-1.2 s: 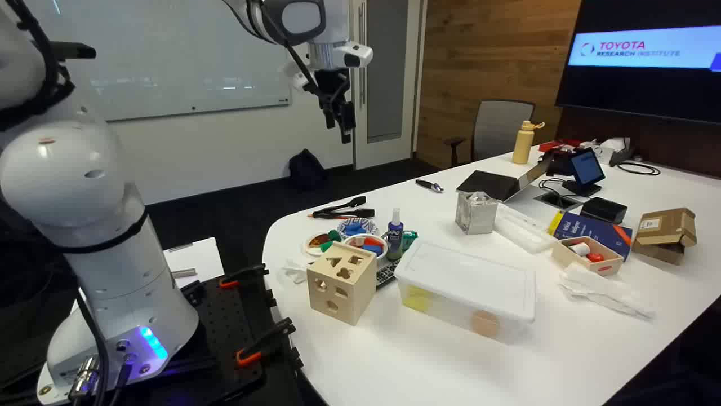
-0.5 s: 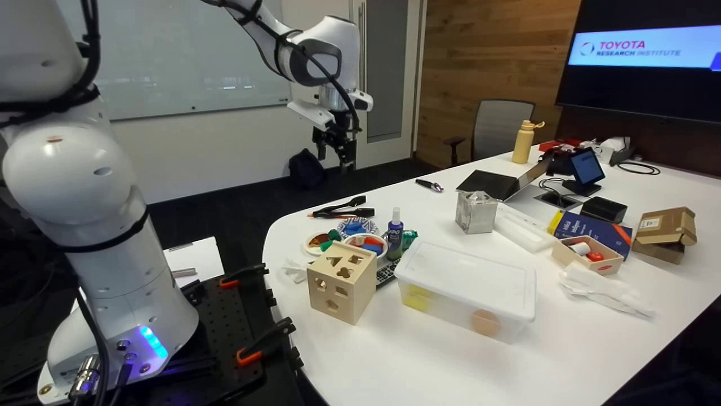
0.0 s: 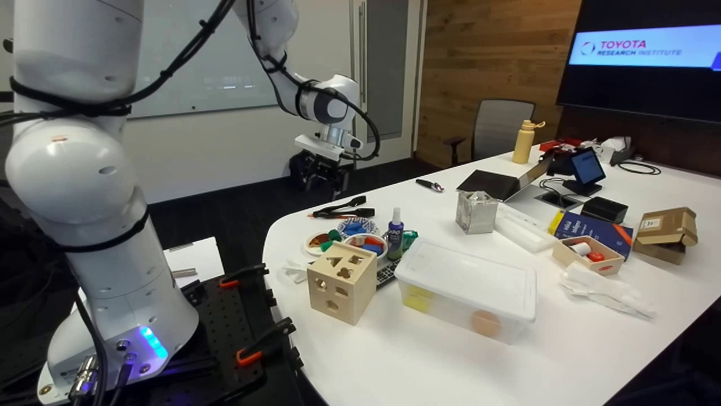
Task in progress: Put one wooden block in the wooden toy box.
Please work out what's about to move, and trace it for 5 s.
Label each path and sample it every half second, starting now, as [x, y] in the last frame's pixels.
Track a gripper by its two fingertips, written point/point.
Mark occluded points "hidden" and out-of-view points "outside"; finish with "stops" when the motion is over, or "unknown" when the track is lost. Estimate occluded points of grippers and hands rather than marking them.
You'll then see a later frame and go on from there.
small wooden block: [356, 241] [356, 241] [356, 241] [356, 241] [356, 241] [356, 241] [356, 241] [356, 241] [356, 241] [359, 222] [360, 216]
gripper: [331, 201]/[308, 191] [347, 212]/[321, 206] [352, 221]/[327, 216] [355, 230]/[331, 226] [359, 234]/[337, 230] [365, 235]/[343, 232] [366, 237]/[344, 234] [360, 240]/[350, 239] [359, 240]/[350, 239] [363, 223]/[354, 222] [367, 202]/[359, 200]

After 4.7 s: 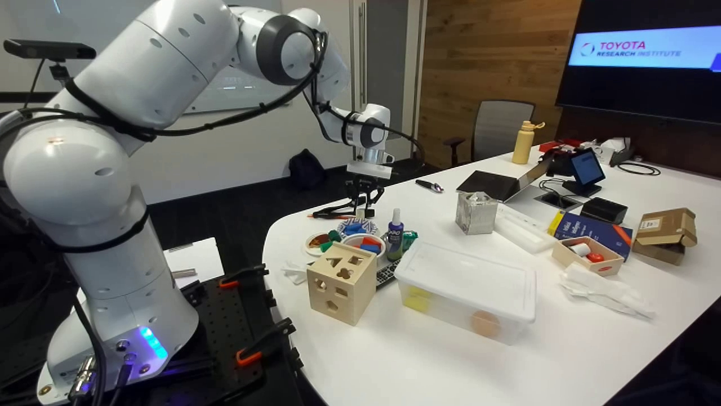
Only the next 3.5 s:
small wooden block: [360, 213] [360, 218] [359, 223] [358, 229] [356, 240] [355, 251] [354, 258] [355, 261]
gripper: [365, 213]/[356, 212] [371, 199]/[362, 196] [370, 210]/[362, 205] [357, 230]/[350, 224] [355, 241]/[347, 234] [356, 247]/[348, 241] [357, 251]/[349, 245] [361, 257]/[352, 251]

